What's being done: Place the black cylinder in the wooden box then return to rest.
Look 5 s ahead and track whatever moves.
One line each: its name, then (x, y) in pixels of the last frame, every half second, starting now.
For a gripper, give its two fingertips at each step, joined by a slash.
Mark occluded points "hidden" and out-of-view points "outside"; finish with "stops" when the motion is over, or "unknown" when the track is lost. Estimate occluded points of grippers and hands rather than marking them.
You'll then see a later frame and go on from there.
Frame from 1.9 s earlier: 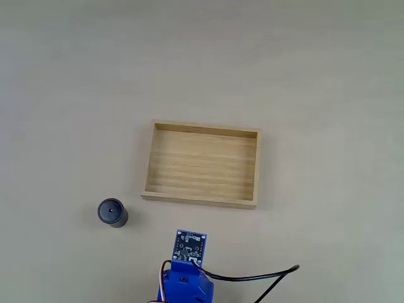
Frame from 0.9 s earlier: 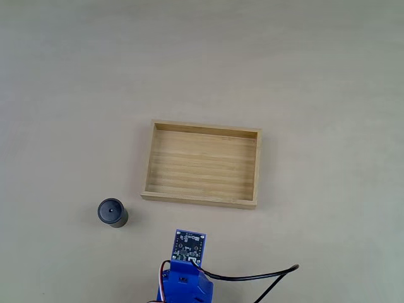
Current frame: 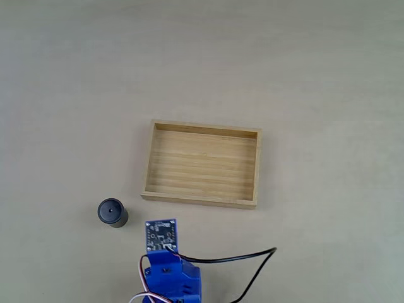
blue robot gripper: (163, 266)/(170, 266) (131, 251)/(141, 247) (116, 237)/(140, 235) (111, 227)/(138, 220) (107, 222)/(135, 212) (104, 221)/(132, 210) (104, 220)/(131, 210) (105, 219)/(130, 209) (104, 218)/(128, 209) (103, 218)/(125, 209) (103, 218)/(124, 209)

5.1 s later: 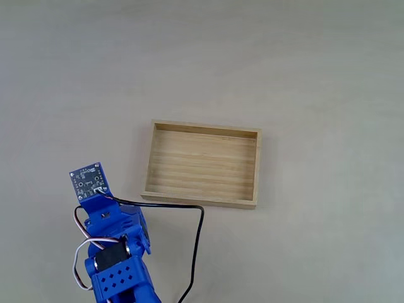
black cylinder: hidden (116, 208) (148, 181) hidden hidden hidden hidden hidden hidden hidden hidden
blue robot gripper: (103, 218)/(124, 210) (104, 211)/(128, 203) (136, 182)/(162, 177) (151, 175)/(177, 172) (167, 168)/(191, 167) (182, 161)/(206, 162) (189, 162)/(212, 163) (189, 163)/(213, 164) (188, 163)/(218, 163) (183, 171)/(213, 170) (179, 178)/(207, 176)

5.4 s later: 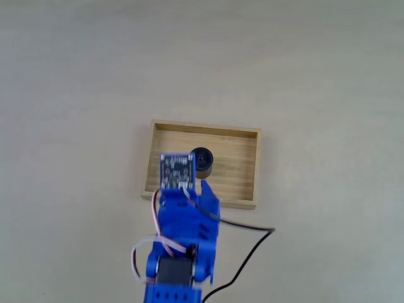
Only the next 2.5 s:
blue robot gripper: (175, 184)/(203, 181) (184, 218)/(211, 214) (187, 239)/(212, 236) (188, 253)/(210, 252) (188, 273)/(198, 275) (186, 281)/(193, 282)

